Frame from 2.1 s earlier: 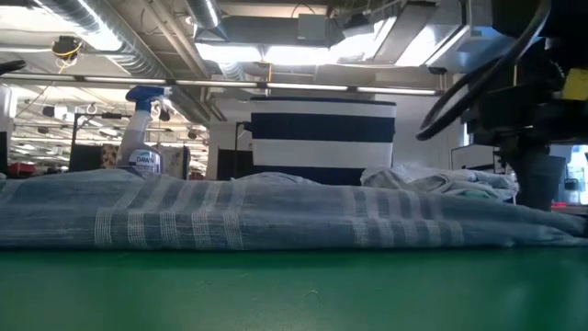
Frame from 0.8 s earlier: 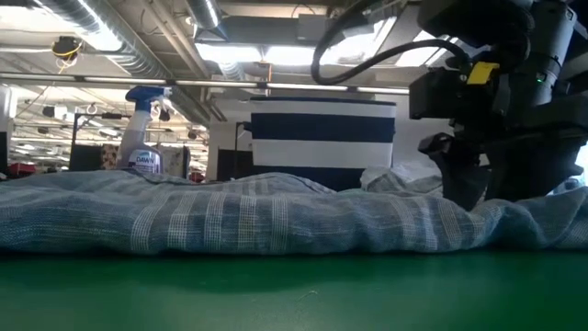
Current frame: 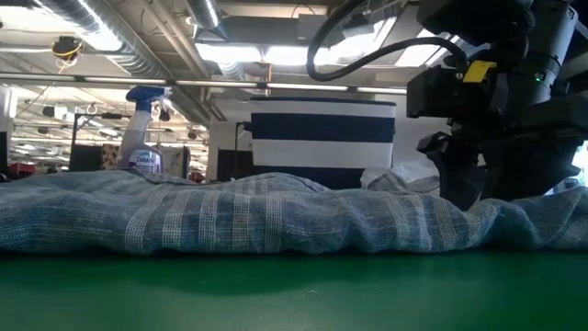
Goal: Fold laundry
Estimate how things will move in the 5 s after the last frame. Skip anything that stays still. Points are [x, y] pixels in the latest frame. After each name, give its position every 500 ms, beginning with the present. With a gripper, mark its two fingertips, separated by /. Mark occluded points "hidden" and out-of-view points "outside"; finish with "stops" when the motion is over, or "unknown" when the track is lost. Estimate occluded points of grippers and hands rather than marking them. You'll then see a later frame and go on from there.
blue striped towel: [288, 213] [288, 213] [288, 213] [285, 212] [281, 211] [274, 211] [267, 214] [268, 217] [274, 221] [288, 232] [294, 239]
robot's left gripper: outside outside outside outside outside outside outside outside outside outside [128, 46]/[124, 36]
robot's right gripper: [481, 253]/[448, 239] [480, 252]/[447, 239] [487, 254]/[451, 241] [472, 250]/[442, 240] [468, 249]/[439, 238] [473, 252]/[443, 240] [473, 252]/[444, 239] [400, 164]/[382, 162] [398, 216]/[386, 210] [504, 235]/[464, 234] [359, 132]/[360, 140]

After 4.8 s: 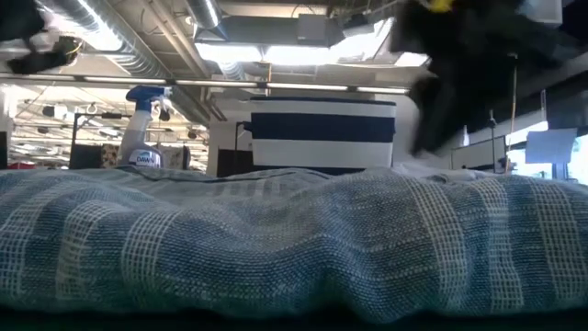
robot's left gripper: outside [141, 95]/[137, 90] [122, 186]/[121, 183] [160, 173]/[162, 174] [159, 178]/[161, 177] [177, 150]/[179, 144] [137, 103]/[105, 68] [54, 186]/[4, 178] [45, 229]/outside [47, 230]/outside [48, 230]/outside
robot's right gripper: [432, 158]/[414, 160] [360, 161]/[359, 173] [369, 186]/[366, 190] [356, 184]/[361, 175] [367, 177]/[364, 182] [352, 129]/[350, 138] [386, 90]/[382, 110] [468, 143]/[446, 153] [479, 151]/[448, 157] [467, 190]/[443, 193] [473, 269]/[446, 251]

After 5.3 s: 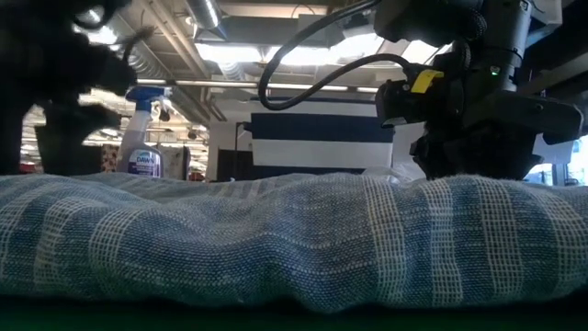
blue striped towel: [288, 238] [288, 238] [288, 238] [288, 238] [286, 239] [286, 239] [289, 236] [290, 226] [287, 191] [274, 138] [278, 108]
robot's left gripper: [49, 192]/outside [77, 156]/[35, 148] [78, 158]/[13, 144] [59, 181]/outside [55, 219]/outside [52, 229]/outside [40, 235]/[9, 239] [19, 235]/[17, 235] [61, 126]/[60, 126] [93, 47]/[93, 46] [102, 41]/[101, 40]
robot's right gripper: [469, 267]/[444, 252] [470, 268]/[445, 252] [469, 267]/[446, 253] [468, 268]/[445, 253] [465, 267]/[442, 253] [472, 270]/[445, 256] [469, 271]/[457, 264] [468, 266]/[467, 265] [472, 175]/[471, 175] [468, 89]/[467, 90] [461, 65]/[461, 65]

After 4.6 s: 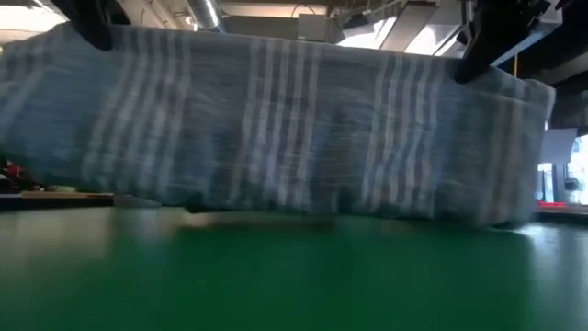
blue striped towel: [271, 127] [280, 103] [294, 115] [294, 146] [294, 178] [294, 210] [290, 213] [288, 214] stops
robot's left gripper: [98, 51]/[98, 51] [90, 13]/[89, 11] outside [41, 178]/[29, 173] [97, 39]/[80, 2] [123, 86]/[105, 48] outside [70, 57]/[29, 16] [208, 43]/[199, 1] [255, 93]/[257, 63] [264, 100]/[268, 74]
robot's right gripper: [465, 84]/[465, 84] [467, 34]/[466, 34] outside [548, 194]/[542, 198] [561, 84]/[538, 105] [557, 34]/[507, 74] outside outside outside outside outside

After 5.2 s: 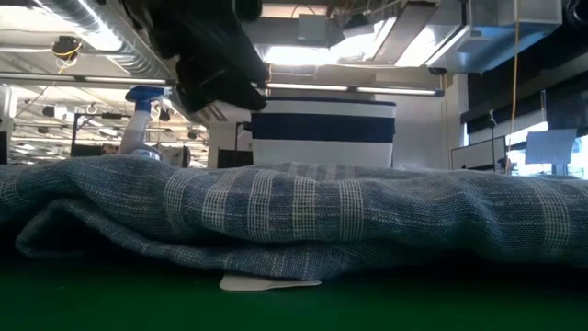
blue striped towel: [286, 214] [295, 211] [317, 204] [341, 186] [344, 173] [286, 170] [214, 155] [149, 143] [141, 158] [147, 177] [147, 177]
robot's left gripper: [265, 106]/[267, 81] [369, 199]/[382, 182] [386, 251]/[402, 243] [362, 71]/[369, 37] [176, 207]/[162, 207] [205, 158]/[192, 149] [43, 181]/[15, 173] [44, 216]/[17, 213] outside [29, 100]/[3, 87] [62, 94]/[48, 67]
robot's right gripper: outside outside outside [488, 38]/[488, 39] [463, 19]/[463, 20] outside outside [109, 9]/[110, 9] [103, 17]/[113, 45] outside/[105, 40] outside/[164, 25]

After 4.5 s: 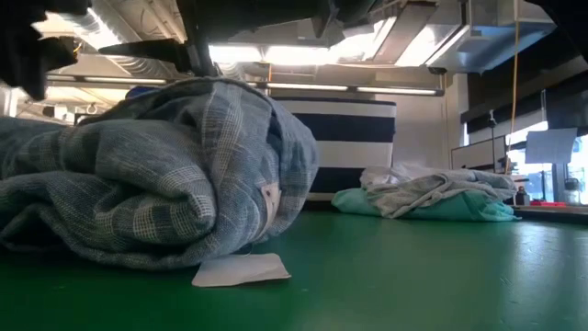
blue striped towel: [147, 177] [147, 177] [147, 177] [148, 172] [150, 162] [133, 156] [106, 167] [106, 167] [107, 172] [110, 195] [111, 207]
robot's left gripper: [29, 100]/[3, 87] [62, 94]/[48, 67] [77, 169]/[98, 139] [52, 188]/[73, 162] [63, 113]/[63, 111] outside outside outside [50, 169]/[14, 166] [36, 148]/outside [93, 174]/[78, 174]
robot's right gripper: outside/[105, 40] outside/[164, 25] [335, 94]/[352, 112] [328, 120]/[346, 140] [310, 121]/[333, 144] [315, 125]/[338, 147] [304, 107]/[327, 135] [185, 37]/[217, 71] [110, 108]/[150, 133] [113, 104]/[153, 128] [47, 185]/[112, 196]

